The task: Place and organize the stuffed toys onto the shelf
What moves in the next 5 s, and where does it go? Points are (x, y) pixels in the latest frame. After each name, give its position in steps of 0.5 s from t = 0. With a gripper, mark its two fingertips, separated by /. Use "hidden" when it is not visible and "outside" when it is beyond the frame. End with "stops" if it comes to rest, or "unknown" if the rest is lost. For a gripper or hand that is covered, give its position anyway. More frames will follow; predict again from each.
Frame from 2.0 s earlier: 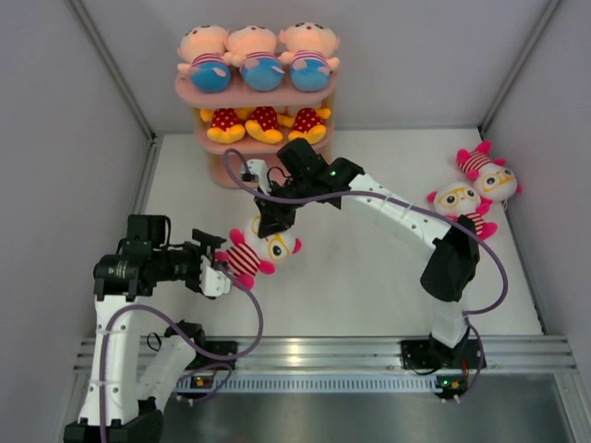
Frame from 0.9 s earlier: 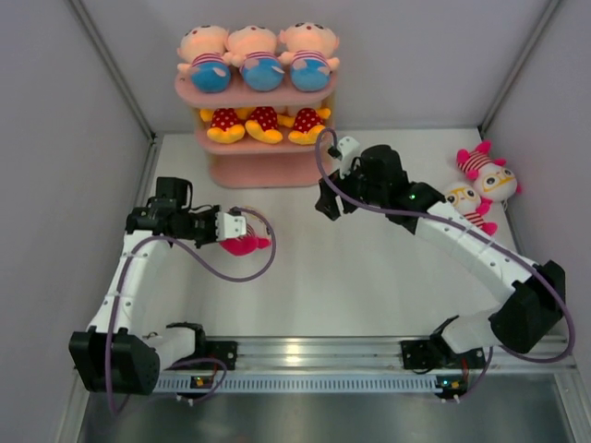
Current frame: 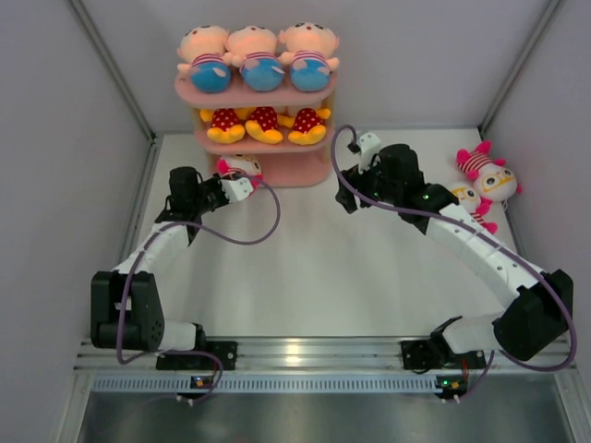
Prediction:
pink striped plush with glasses: (240, 173) (240, 166) (239, 164) stops
pink striped plush with glasses: (463, 209) (463, 209) (461, 210) (459, 211) (459, 211) (459, 211) (459, 211) (459, 211) (448, 202) (361, 184) (310, 180)
robot's left gripper: (228, 183)/(228, 184) (233, 180)/(233, 180) (234, 172)/(234, 172) (227, 164)/(238, 178) (223, 166)/(234, 178) (223, 162)/(235, 176) (226, 174)/(239, 188) (226, 188)/(239, 203) (225, 196)/(238, 212) (258, 199)/(270, 220) (301, 205)/(309, 233)
robot's right gripper: (337, 196)/(359, 183) (345, 196)/(367, 184) (349, 189)/(371, 178) (358, 184)/(381, 175) (388, 185)/(413, 185) (388, 183)/(413, 184) (472, 205)/(492, 225) (481, 219)/(497, 242) (465, 224)/(466, 225) (375, 197)/(376, 198) (320, 205)/(321, 206)

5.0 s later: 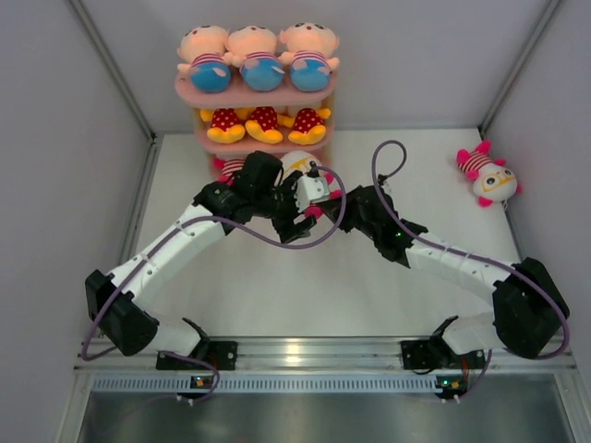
pink striped plush with glasses: (307, 180) (306, 187) (309, 199) (288, 204) (281, 182) (277, 171) (276, 164) (273, 161) stops
robot's left gripper: (301, 206)/(309, 233) (309, 206)/(314, 224) (311, 209)/(311, 209) (276, 214)/(276, 214) (275, 190)/(275, 190) (272, 185)/(272, 185) (271, 172)/(271, 172) (264, 171)/(264, 171) (261, 168)/(260, 181) (254, 166)/(253, 186) (259, 161)/(261, 184)
robot's right gripper: (319, 204)/(320, 205) (316, 203)/(317, 203) (317, 199)/(323, 207) (363, 180)/(381, 191) (398, 179)/(417, 193) (401, 182)/(422, 195) (403, 183)/(423, 197) (416, 181)/(436, 197) (424, 181)/(444, 198) (461, 181)/(481, 204) (495, 167)/(509, 195)

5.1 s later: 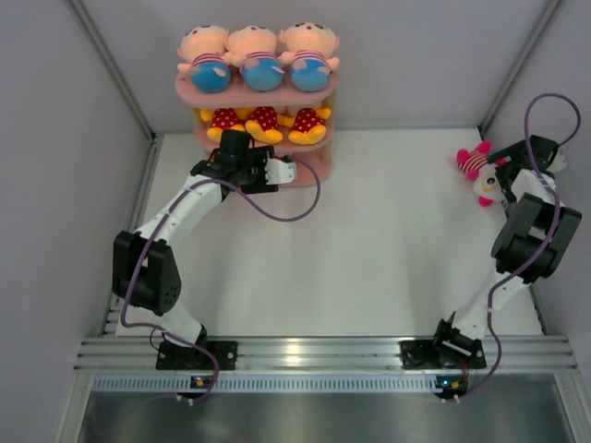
pink striped plush with glasses: (489, 174) (484, 171) (453, 178) (324, 202) (295, 226) (294, 224) (302, 224) (315, 202) (318, 193) (316, 191) (313, 183)
robot's left gripper: (258, 160)/(261, 182) (258, 163)/(263, 186) (265, 170)/(269, 193) (285, 193)/(283, 222) (280, 215)/(277, 248) (280, 233)/(277, 248) (292, 221)/(292, 222) (306, 201)/(305, 202) (308, 195)/(308, 196) (307, 195)/(308, 198) (234, 169)/(256, 202)
robot's right gripper: (491, 165)/(505, 192) (488, 169)/(497, 182) (490, 172)/(490, 173) (330, 194)/(331, 193) (296, 212)/(297, 211) (295, 207)/(296, 206) (342, 195)/(358, 187) (345, 225)/(360, 204) (315, 210)/(329, 184) (312, 203)/(313, 201) (314, 198)/(314, 196)

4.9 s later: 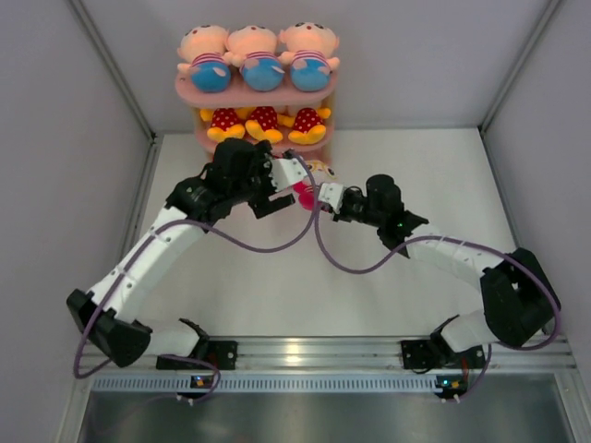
pink striped plush with glasses: (315, 185) (308, 180) (309, 173) (308, 165) stops
robot's left gripper: (262, 165)/(277, 199) (180, 232)/(212, 250) (164, 253)/(198, 262) (164, 252)/(198, 261) (165, 252)/(199, 262) (164, 253)/(198, 262) (165, 253)/(198, 262) (165, 253)/(199, 263) (167, 256)/(200, 267) (165, 258)/(199, 268) (165, 262)/(198, 272)
robot's right gripper: (320, 200)/(321, 198) (315, 197)/(314, 195) (317, 188)/(316, 186) (310, 176)/(309, 175) (309, 169)/(308, 168) (312, 171)/(309, 165) (318, 187)/(309, 162) (315, 199)/(313, 168) (380, 195)/(412, 190) (454, 226)/(484, 249) (452, 234)/(483, 254)

